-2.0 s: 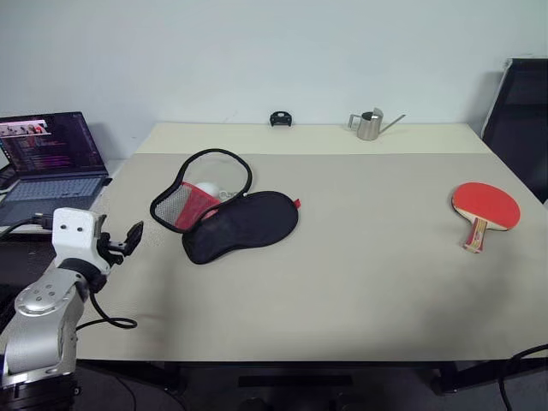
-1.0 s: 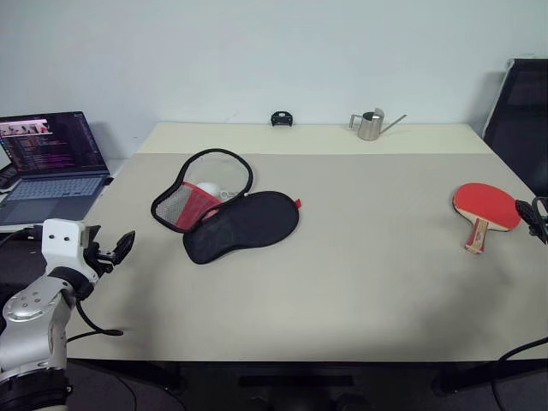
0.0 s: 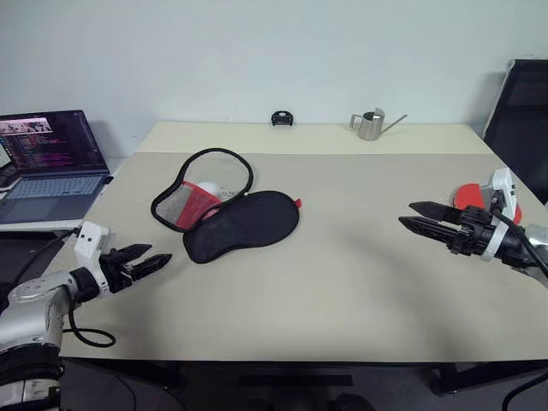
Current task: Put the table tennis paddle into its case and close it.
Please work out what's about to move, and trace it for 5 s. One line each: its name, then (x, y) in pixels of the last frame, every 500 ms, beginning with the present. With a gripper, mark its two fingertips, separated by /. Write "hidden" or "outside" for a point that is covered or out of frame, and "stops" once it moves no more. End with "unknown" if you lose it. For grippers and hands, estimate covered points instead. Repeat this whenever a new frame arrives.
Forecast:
red and black paddle case: (223, 210) (223, 210) (223, 210) (226, 211) (231, 214) (248, 210) (272, 208) (294, 208) stops
red table tennis paddle: (486, 213) (486, 213) (486, 213) (488, 215) (491, 218) (509, 227) (507, 225) (505, 224) (503, 222) (498, 219) (497, 218)
white duck zipper charm: (207, 193) (207, 193) (207, 193) (210, 193) (214, 194) (231, 191) (237, 189) (254, 188) stops
left gripper: (152, 246)/(172, 254) (181, 249)/(203, 262) (203, 245)/(227, 258) (213, 243)/(234, 257) (222, 244)/(237, 256) (248, 239)/(258, 247) (301, 226)/(310, 233) (330, 223)/(340, 230) (300, 212)/(320, 223) (255, 199)/(270, 211) (225, 203)/(240, 215)
right gripper: (398, 218)/(408, 205) (394, 219)/(404, 206) (393, 223)/(403, 211) (394, 221)/(405, 208) (397, 218)/(409, 205) (399, 216)/(411, 204) (398, 216)/(410, 203) (398, 217)/(411, 206) (390, 217)/(403, 206) (378, 216)/(390, 205) (341, 223)/(354, 213)

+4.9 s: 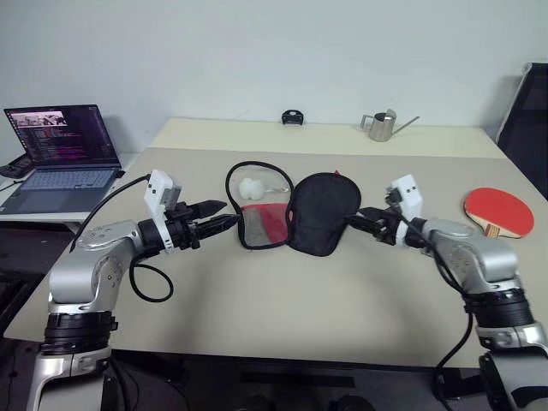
red and black paddle case: (293, 209) (291, 209) (284, 209) (286, 214) (302, 226) (301, 227) (296, 225) (302, 217) (319, 213) (336, 218) (336, 219)
red table tennis paddle: (497, 218) (496, 218) (486, 213) stops
white duck zipper charm: (252, 188) (250, 188) (244, 189) (243, 193) (248, 199) (250, 201) (251, 202) (255, 200) (271, 202) (283, 199) (285, 199)
left gripper: (227, 204)/(242, 217) (218, 198)/(231, 211) (219, 197)/(235, 211) (225, 199)/(240, 213) (243, 204)/(255, 221) (253, 202)/(263, 219) (260, 197)/(270, 214) (265, 193)/(276, 210) (279, 196)/(288, 213) (287, 190)/(296, 208) (286, 189)/(296, 207)
right gripper: (344, 219)/(358, 210) (330, 236)/(341, 228) (320, 236)/(336, 219) (332, 236)/(338, 231) (360, 236)/(365, 231) (361, 234)/(366, 228) (356, 230)/(360, 225) (361, 222)/(366, 217) (378, 218)/(382, 212) (395, 226)/(399, 220) (392, 226)/(398, 220)

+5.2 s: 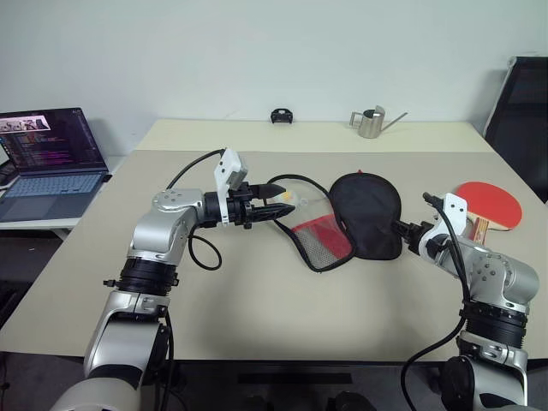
red table tennis paddle: (486, 212) (486, 212) (486, 212) (486, 212) (485, 212) (481, 207) (460, 203) (449, 205) (449, 210) (447, 210) (441, 207)
left gripper: (286, 189)/(295, 207) (286, 189)/(295, 207) (290, 189)/(299, 208) (289, 189)/(298, 208) (288, 190)/(297, 209) (276, 190)/(286, 208) (263, 192)/(273, 210) (265, 196)/(274, 213) (273, 199)/(281, 218) (281, 199)/(288, 219) (280, 198)/(287, 219)
right gripper: (391, 226)/(398, 220) (425, 200)/(458, 198) (450, 212)/(490, 208) (460, 224)/(495, 221) (470, 228)/(489, 226) (473, 221)/(485, 219) (457, 213)/(470, 211) (444, 217)/(458, 215) (440, 227)/(455, 223) (438, 228)/(454, 223) (437, 226)/(451, 220)

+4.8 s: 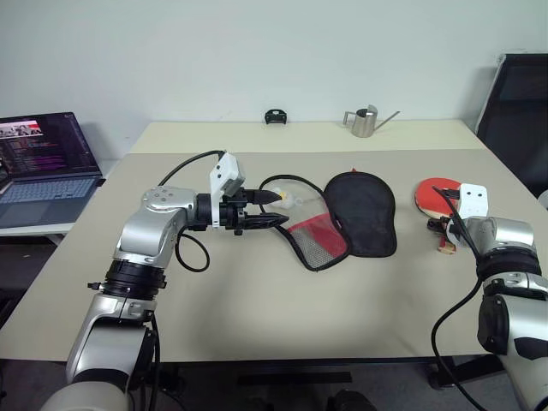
red table tennis paddle: (444, 208) (436, 205) (411, 174) (367, 192) (358, 200) (354, 200) (357, 197) (356, 200) (359, 197) (356, 203) (358, 203)
left gripper: (283, 198)/(289, 218) (275, 199)/(282, 220) (263, 199)/(271, 219) (260, 197)/(268, 217) (259, 198)/(267, 218) (259, 200)/(267, 220) (259, 200)/(267, 220) (259, 200)/(267, 220) (259, 200)/(267, 220) (259, 200)/(268, 220) (252, 205)/(262, 222)
right gripper: (437, 227)/(452, 222) (437, 224)/(450, 219) (411, 197)/(425, 192) (367, 215)/(381, 209) (358, 224)/(371, 218) (355, 224)/(368, 218) (358, 221)/(371, 215) (356, 224)/(369, 218) (359, 221)/(374, 215) (351, 215)/(375, 208) (345, 204)/(374, 192)

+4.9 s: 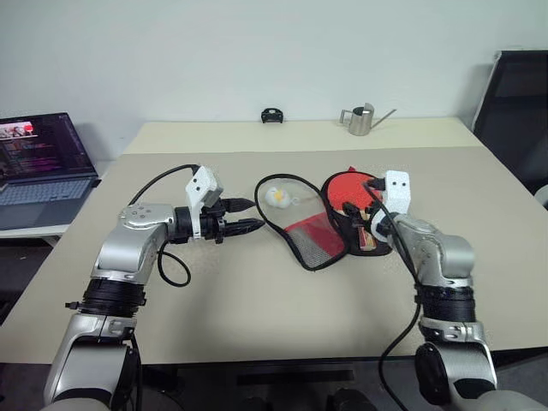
red and black paddle case: (327, 218) (331, 218) (334, 218) (356, 209) (370, 210) (369, 213) (366, 212) (357, 211) (352, 209) (343, 212) (327, 230)
red table tennis paddle: (357, 203) (360, 205) (364, 205) (368, 206) (371, 206) (368, 206) (366, 205) (356, 204) (351, 203) (341, 207) (325, 223)
left gripper: (256, 204)/(265, 223) (238, 209)/(252, 222) (267, 217)/(280, 229) (318, 191)/(332, 206) (347, 176)/(363, 187) (311, 178)/(324, 193) (283, 182)/(293, 201) (278, 180)/(289, 199) (268, 187)/(278, 206) (257, 207)/(266, 226) (248, 241)/(253, 262)
right gripper: (344, 204)/(375, 193) (348, 205)/(370, 191) (361, 219)/(379, 198) (373, 221)/(394, 200) (383, 218)/(408, 200) (384, 215)/(409, 203) (386, 218)/(409, 212) (372, 220)/(392, 217) (367, 220)/(379, 216) (355, 225)/(362, 220) (335, 243)/(341, 238)

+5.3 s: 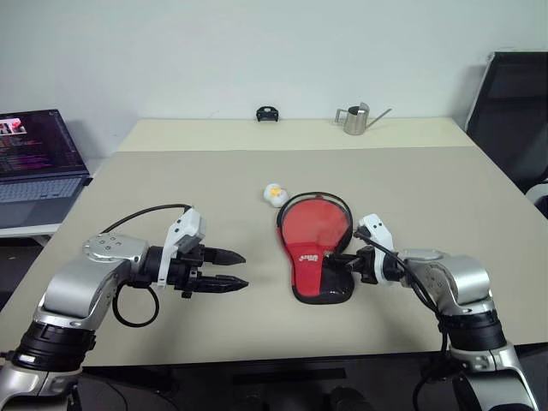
red and black paddle case: (317, 247) (309, 270) (305, 285) (308, 286) (311, 287) stops
red table tennis paddle: (315, 239) (308, 259) (305, 273) (308, 273) (310, 274) stops
white duck zipper charm: (276, 194) (275, 204) (274, 214) (276, 215) (279, 215) (282, 216) (283, 216) (283, 216) (282, 216) (280, 215) (289, 220)
left gripper: (246, 260)/(249, 283) (250, 272)/(251, 297) (252, 277)/(253, 303) (254, 274)/(256, 299) (256, 267)/(259, 291) (257, 260)/(262, 282) (242, 227)/(255, 242) (239, 210)/(255, 223) (258, 192)/(280, 208) (275, 205)/(297, 223) (288, 212)/(301, 223)
right gripper: (326, 259)/(331, 255) (318, 285)/(324, 279) (313, 301)/(319, 295) (319, 295)/(328, 287) (327, 278)/(342, 265) (336, 262)/(357, 244) (307, 278)/(322, 247) (300, 288)/(315, 259) (295, 283)/(312, 256) (290, 282)/(308, 255) (292, 275)/(313, 250)

